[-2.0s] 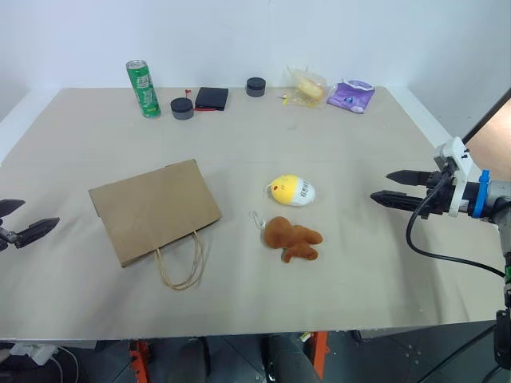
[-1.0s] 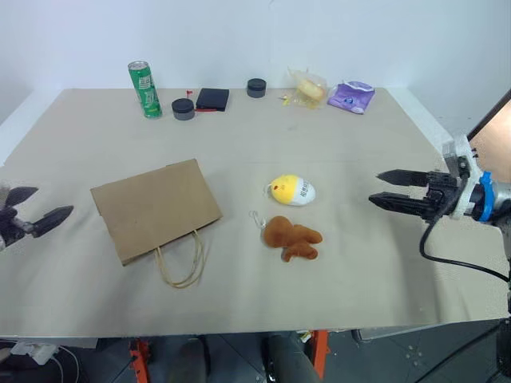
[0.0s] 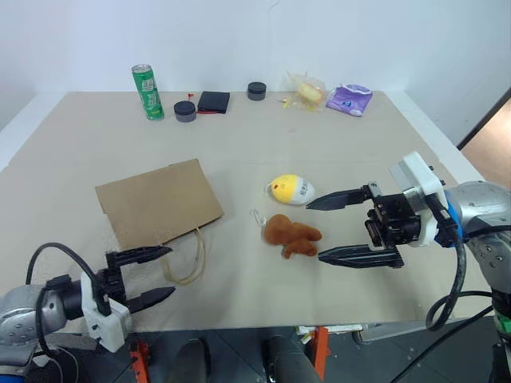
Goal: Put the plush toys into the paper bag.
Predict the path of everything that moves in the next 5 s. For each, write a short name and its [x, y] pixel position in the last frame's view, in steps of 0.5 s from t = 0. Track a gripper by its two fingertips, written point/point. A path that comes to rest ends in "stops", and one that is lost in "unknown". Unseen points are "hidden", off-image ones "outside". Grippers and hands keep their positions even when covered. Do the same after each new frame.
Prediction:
brown paper bag: [159, 210] [158, 206] [157, 202] [156, 200] [155, 197] [160, 197] [169, 198] [171, 198] [171, 192] [172, 187] [165, 190]
left gripper: [173, 250]/[176, 288] [177, 236]/[181, 274] [182, 233]/[188, 269] [183, 227]/[188, 263] [182, 227]/[184, 251] [190, 218]/[190, 223] [198, 189]/[200, 195] [187, 171]/[190, 177] [160, 130]/[164, 136] [148, 110]/[153, 115] [160, 157]/[164, 162]
right gripper: [306, 207]/[318, 257] [304, 206]/[314, 256] [303, 204]/[310, 253] [303, 203]/[310, 252] [302, 202]/[309, 250] [279, 207]/[280, 244] [229, 211]/[223, 227] [198, 212]/[196, 216] [191, 218]/[190, 223] [193, 215]/[189, 221] [220, 186]/[206, 203]

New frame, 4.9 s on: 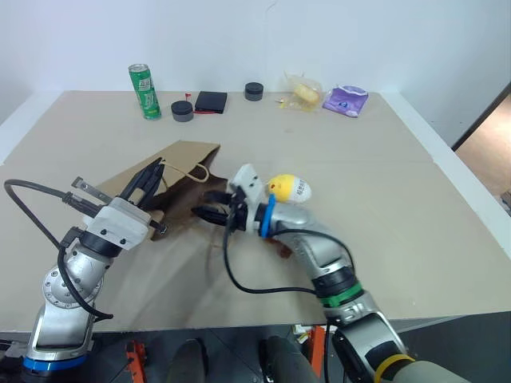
brown paper bag: [165, 190] [163, 191] [162, 191] [165, 191] [167, 189] [171, 191] [171, 189] [163, 189] [153, 188] [162, 189] [166, 191]
yellow and white egg-shaped plush: [289, 189] [288, 186] [280, 173] [213, 187] [180, 192] [178, 187] [178, 182] [176, 182] [172, 180] [177, 182] [177, 184]
brown plush toy: [287, 235] [287, 235] [287, 235] [287, 235] [287, 235] [287, 235] [287, 235] [225, 174] [163, 180] [170, 197] [167, 199]
left gripper: [161, 157]/[164, 162] [158, 154]/[162, 160] [157, 151]/[162, 156] [159, 144]/[164, 148] [161, 141]/[165, 146] [157, 140]/[162, 145] [154, 140]/[159, 144] [152, 140]/[157, 145] [151, 142]/[156, 147] [148, 136]/[152, 141] [143, 132]/[148, 136]
right gripper: [203, 195]/[191, 210] [271, 159]/[255, 179] [271, 162]/[265, 171] [208, 180]/[204, 186] [171, 189]/[166, 194] [239, 204]/[232, 220] [287, 223]/[279, 241] [226, 169]/[220, 178] [169, 175]/[164, 181] [194, 163]/[176, 180] [232, 213]/[227, 247]

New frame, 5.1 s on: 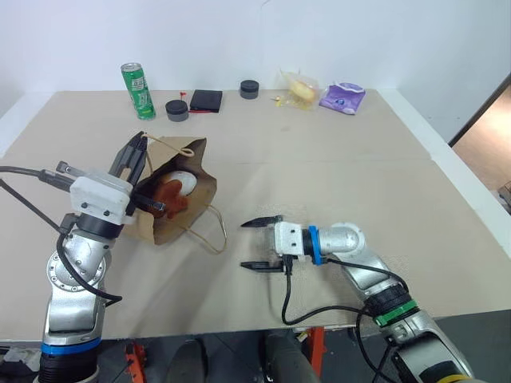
brown paper bag: [166, 191] [165, 191] [167, 190] [178, 199] [175, 197] [172, 197] [170, 195] [167, 193] [167, 192] [182, 192] [236, 227]
yellow and white egg-shaped plush: [177, 184] [177, 185] [178, 181] [194, 182] [190, 180] [190, 180] [188, 179] hidden hidden hidden hidden
brown plush toy: [166, 199] [166, 199] [168, 192] [181, 191] [178, 191] [178, 191] [174, 189] [168, 185] [168, 184] hidden [240, 219]
left gripper: [142, 131]/[147, 136] [143, 132]/[148, 136] [138, 129]/[143, 133] [122, 118]/[131, 122] [121, 143]/[152, 153] [117, 176]/[151, 186] [125, 208]/[160, 223] [134, 209]/[164, 221] [144, 207]/[161, 211] [160, 205]/[166, 207] [198, 229]/[202, 234]
right gripper: [240, 226]/[240, 264] [213, 219]/[212, 255] [221, 202]/[221, 206] [223, 148]/[220, 159] [225, 148]/[216, 195] [237, 169]/[224, 206] [196, 202]/[192, 207] [170, 197]/[167, 203] [167, 191]/[164, 197] [258, 161]/[257, 178] [335, 141]/[343, 171]

